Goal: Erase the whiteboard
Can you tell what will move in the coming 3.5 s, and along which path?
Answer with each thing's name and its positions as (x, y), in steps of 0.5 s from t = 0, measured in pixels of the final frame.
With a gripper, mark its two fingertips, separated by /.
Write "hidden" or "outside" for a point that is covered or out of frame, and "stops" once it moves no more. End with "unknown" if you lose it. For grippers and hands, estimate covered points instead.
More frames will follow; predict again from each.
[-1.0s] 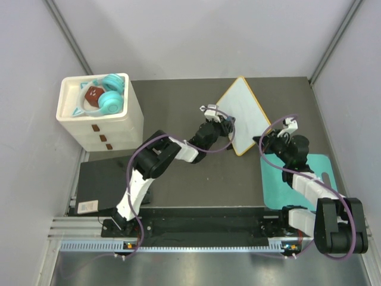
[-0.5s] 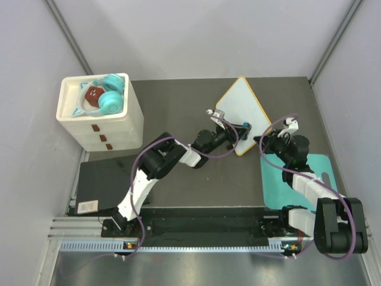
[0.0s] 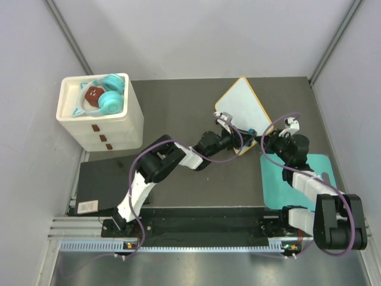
blue eraser: (251, 136) (231, 134) (217, 122) (212, 124) (212, 124) hidden (191, 149) (191, 149)
robot's left gripper: (252, 134)/(254, 135) (229, 129)/(232, 130) (215, 120)/(219, 121) (211, 122)/(215, 123) (212, 124)/(215, 125) (210, 130)/(214, 131) (197, 139)/(207, 140) (190, 138)/(209, 140)
robot's right gripper: (256, 137)/(257, 137) (254, 133)/(254, 133) (255, 136)/(255, 136) (256, 142)/(257, 142) (251, 149)/(256, 150) (252, 149)/(263, 152) (252, 153)/(267, 157) (255, 153)/(271, 157)

